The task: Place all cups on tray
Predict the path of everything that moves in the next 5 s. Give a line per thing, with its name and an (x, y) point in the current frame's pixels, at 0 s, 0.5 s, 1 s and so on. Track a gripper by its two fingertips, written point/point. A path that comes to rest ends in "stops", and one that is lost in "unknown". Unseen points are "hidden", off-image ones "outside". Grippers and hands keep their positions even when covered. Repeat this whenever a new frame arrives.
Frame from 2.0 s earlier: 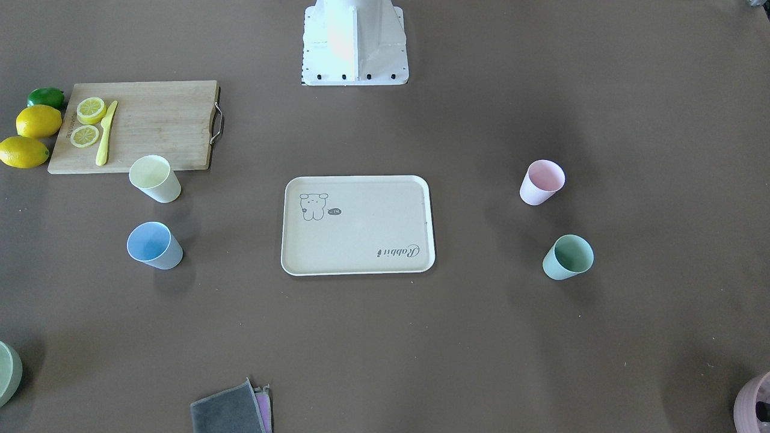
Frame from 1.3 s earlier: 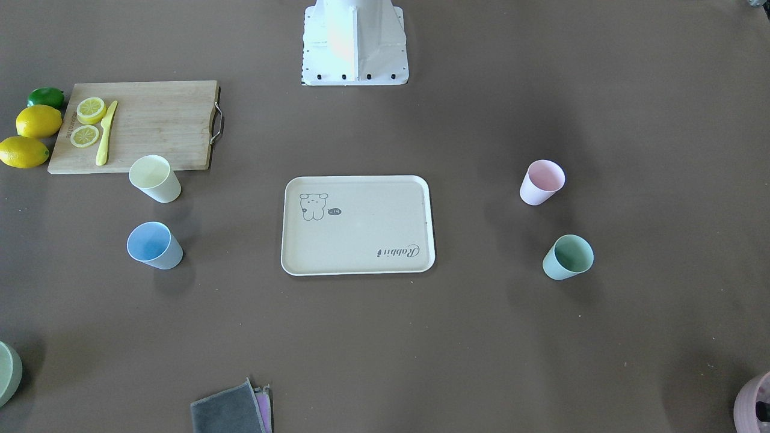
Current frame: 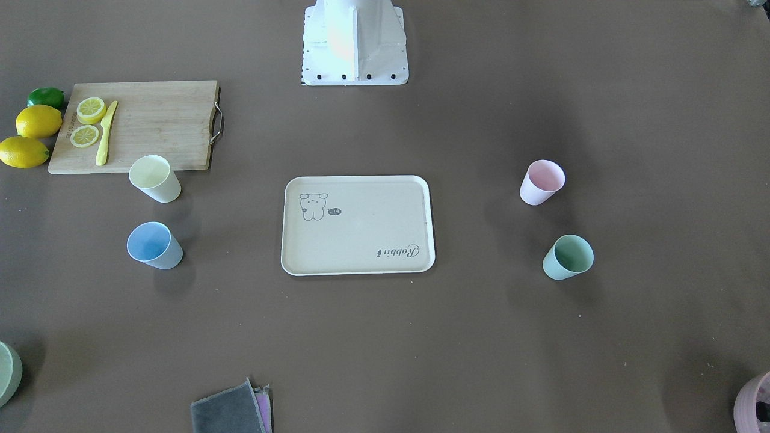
robot's left gripper: outside outside outside outside outside/(752, 205) outside/(724, 211) outside/(722, 208) outside/(724, 208) (760, 215)/(711, 209) (708, 213)/(662, 205) (657, 202)/(615, 194)
robot's right gripper: outside outside outside outside outside (29, 190)/outside (104, 171)/(57, 178) (134, 166)/(89, 170) (148, 177)/(106, 181) (153, 181)/(115, 185) (151, 183)/(144, 184)

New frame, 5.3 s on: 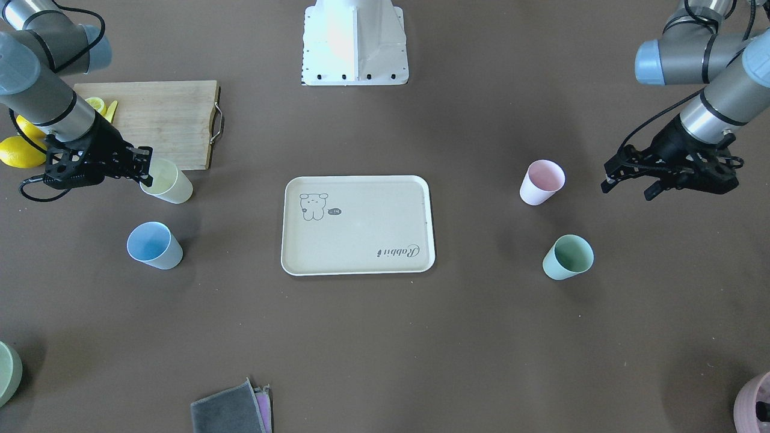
pale yellow cup: (165, 180) (164, 173) (197, 167) (236, 161) (275, 156) (291, 176) (308, 196) (317, 205) (317, 201) stops
pink cup: (543, 182) (543, 182) (528, 182) (512, 182) (495, 183) (460, 175) (425, 168) (405, 169) (402, 180) (402, 189) (404, 196)
robot's left gripper: (629, 196)/(588, 189) (589, 186)/(549, 181) (563, 184)/(539, 180) (545, 184)/(544, 184) (507, 188)/(505, 188) (460, 180)/(458, 180) (428, 169)/(426, 169) (405, 162)/(403, 162) (413, 181)/(412, 181) (417, 194)/(414, 194) (440, 200)/(409, 205)
robot's right gripper: (154, 182)/(153, 183) (150, 176)/(148, 176) (158, 171)/(157, 171) (202, 162)/(200, 163) (258, 159)/(256, 160) (293, 185)/(291, 185) (302, 204)/(300, 204) (293, 214)/(262, 213) (209, 236)/(160, 236) (121, 256)/(69, 257) (112, 258)/(60, 258)

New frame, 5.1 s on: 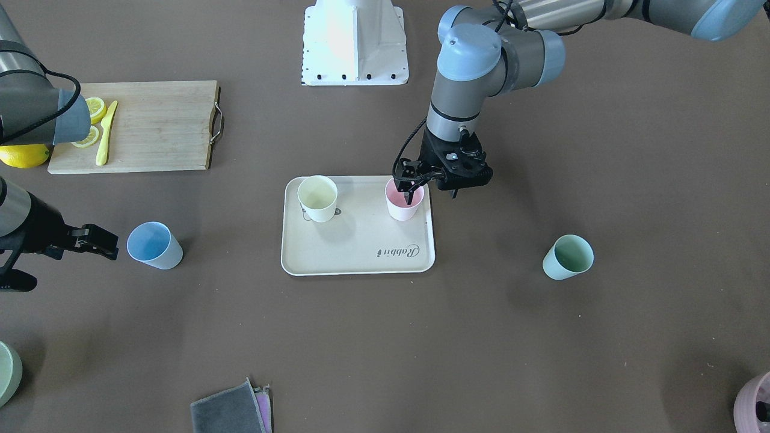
blue cup: (154, 245) (154, 245) (154, 245) (162, 237) (174, 227) (208, 216) (241, 209) (255, 212) (280, 236) (303, 236) (322, 229)
green cup: (568, 257) (568, 257) (568, 257) (568, 257) (568, 257) (568, 257) (568, 257) (566, 258) (559, 264) (547, 265) (532, 263)
robot's left gripper: (447, 200)/(410, 205) (472, 204)/(427, 209) (494, 208)/(447, 212) (560, 215)/(508, 216) (624, 235)/(571, 231) (634, 266)/(587, 262) (616, 264)/(574, 260) (587, 264)/(571, 263) (574, 271)/(573, 271) (564, 272)/(562, 272) (549, 268)/(547, 268)
robot's right gripper: (115, 255)/(64, 255) (146, 247)/(99, 247) (153, 254)/(126, 255) (137, 252)/(136, 253) (159, 231)/(157, 231) (208, 215)/(206, 215) (228, 212)/(226, 212) (245, 220)/(244, 220) (263, 247)/(262, 247) (299, 231)/(298, 231) (308, 230)/(306, 231)

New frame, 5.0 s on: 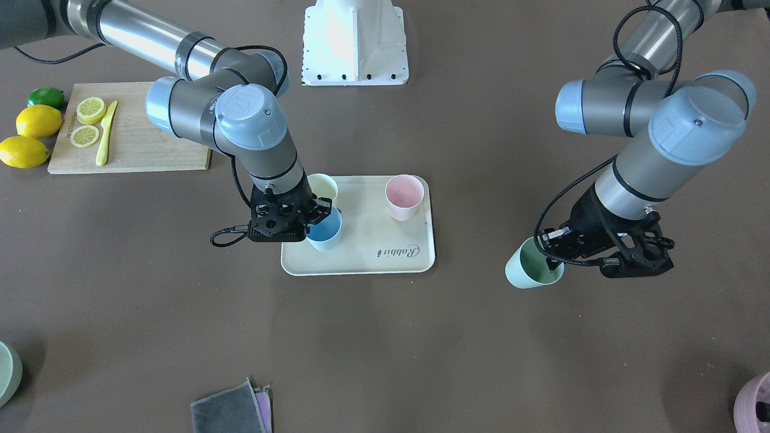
blue cup: (322, 229) (315, 238) (307, 248) stops
green cup: (534, 263) (490, 251) (446, 238) (431, 239) (417, 241) (404, 242) stops
robot's left gripper: (550, 268)/(549, 268) (515, 259)/(514, 259) (460, 240)/(459, 240) (416, 220)/(415, 220) (415, 239)/(414, 239) (424, 242)/(412, 243) (496, 250)/(447, 252) (628, 256)/(574, 255) (736, 236)/(684, 239) outside/(767, 202) outside
robot's right gripper: (308, 230)/(306, 230) (300, 242)/(298, 242) (299, 251)/(284, 251) (286, 262)/(239, 260) (246, 269)/(196, 268) (203, 265)/(152, 266) (113, 275)/(60, 276) (24, 271)/outside outside outside outside

